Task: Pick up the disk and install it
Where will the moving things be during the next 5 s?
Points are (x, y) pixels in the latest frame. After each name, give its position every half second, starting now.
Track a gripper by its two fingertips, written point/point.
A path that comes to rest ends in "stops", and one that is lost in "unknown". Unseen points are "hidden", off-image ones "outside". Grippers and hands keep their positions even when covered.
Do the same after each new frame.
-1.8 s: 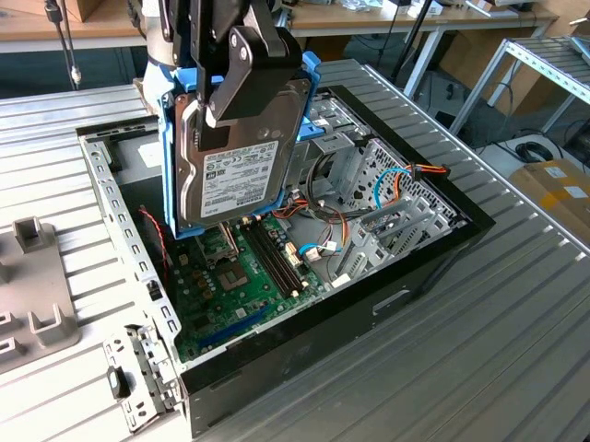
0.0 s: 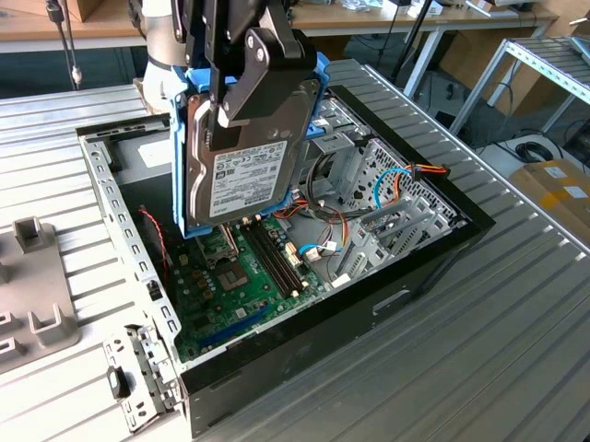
hard disk in blue caddy: (243, 150) (245, 150) (247, 150) (249, 150) (251, 150) (253, 150) (255, 150) (256, 150) (258, 150) stops
gripper: (218, 122)/(234, 147) (221, 122)/(237, 147) (223, 122)/(239, 147) (225, 122)/(241, 146) (227, 122)/(243, 146) (229, 122)/(245, 146) (230, 122)/(246, 146) (232, 122)/(249, 146) (234, 122)/(250, 146) stops

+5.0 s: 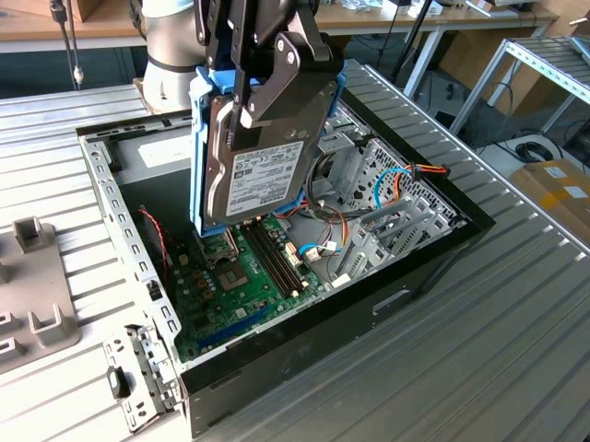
hard disk in blue caddy: (262, 150) (263, 151) (265, 151) (266, 151) (268, 151) (269, 152) (271, 152) (272, 152) (274, 152) stops
gripper: (237, 123)/(253, 147) (239, 123)/(255, 147) (241, 123)/(257, 147) (243, 124)/(259, 148) (245, 124)/(261, 148) (246, 124)/(263, 148) (248, 124)/(264, 148) (249, 124)/(266, 148) (251, 124)/(267, 148) stops

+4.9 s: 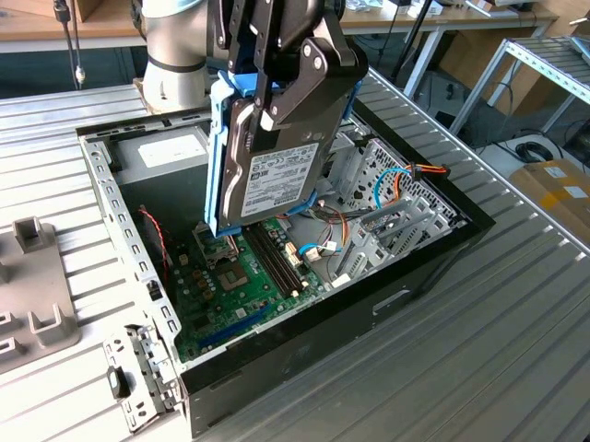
hard disk in blue caddy: (277, 153) (278, 153) (280, 153) (281, 154) (283, 154) (284, 154) (286, 155) (288, 156) (290, 157) stops
gripper: (254, 125)/(270, 148) (256, 125)/(272, 148) (258, 125)/(274, 149) (259, 126)/(276, 149) (261, 126)/(278, 149) (262, 126)/(279, 150) (264, 127)/(281, 150) (266, 128)/(283, 152) (268, 129)/(286, 153) stops

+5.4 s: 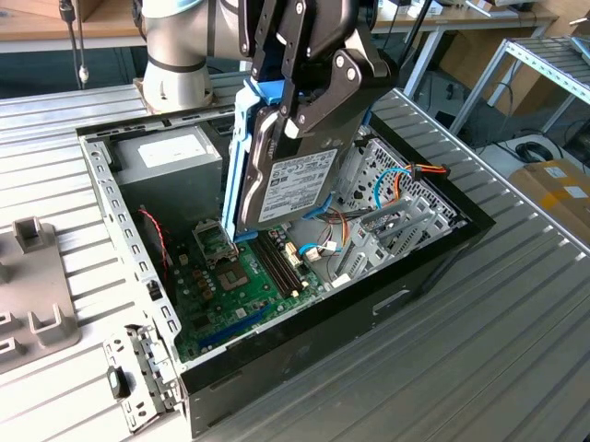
hard disk in blue caddy: (295, 158) (298, 160) (300, 160) (303, 161) (305, 162) (307, 162) (309, 163) (311, 164) (313, 164) stops
gripper: (275, 131)/(292, 154) (278, 131)/(295, 155) (280, 132)/(298, 156) (282, 133)/(300, 157) (284, 134)/(302, 158) (287, 135)/(305, 159) (289, 136)/(307, 160) (291, 136)/(309, 160) (294, 136)/(312, 160) stops

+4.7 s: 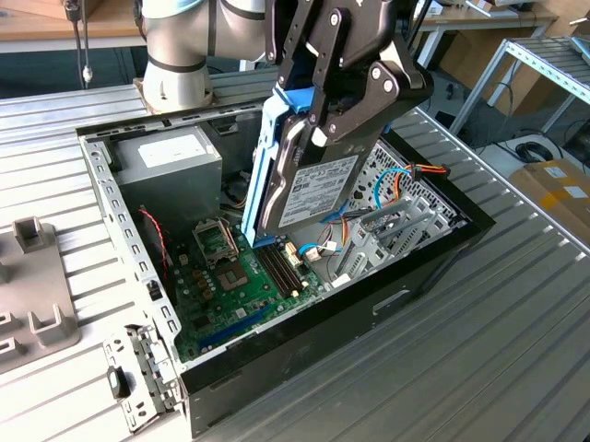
hard disk in blue caddy: (316, 165) (318, 165) (321, 166) (324, 167) (330, 166) (336, 166) (342, 166) (348, 166) (351, 166) (354, 166) (358, 165)
gripper: (297, 137)/(315, 160) (299, 137)/(317, 161) (301, 138)/(320, 161) (304, 138)/(323, 162) (323, 138)/(341, 161) (326, 138)/(344, 161) (328, 138)/(347, 161) (332, 138)/(351, 161) (335, 138)/(354, 161) (339, 138)/(358, 161) (343, 137)/(362, 160)

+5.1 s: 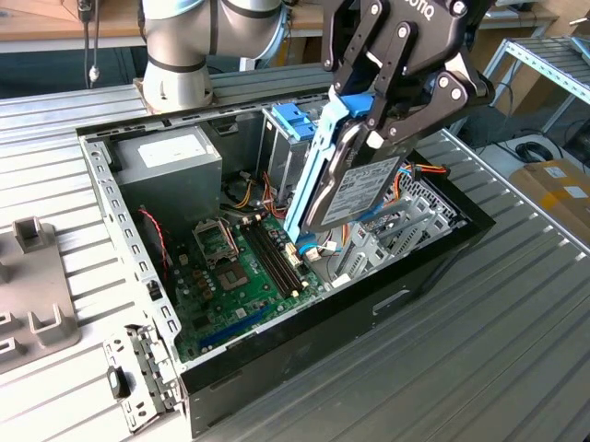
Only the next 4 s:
hard disk in blue caddy: (359, 165) (361, 165) (364, 165) (366, 165) (369, 165) (371, 165) (374, 165) (377, 165) (380, 164)
gripper: (343, 137)/(362, 160) (346, 137)/(365, 160) (349, 138)/(368, 160) (352, 138)/(371, 160) (355, 138)/(374, 160) (358, 138)/(377, 160) (361, 138)/(380, 160) (364, 138)/(384, 160) (368, 138)/(387, 159)

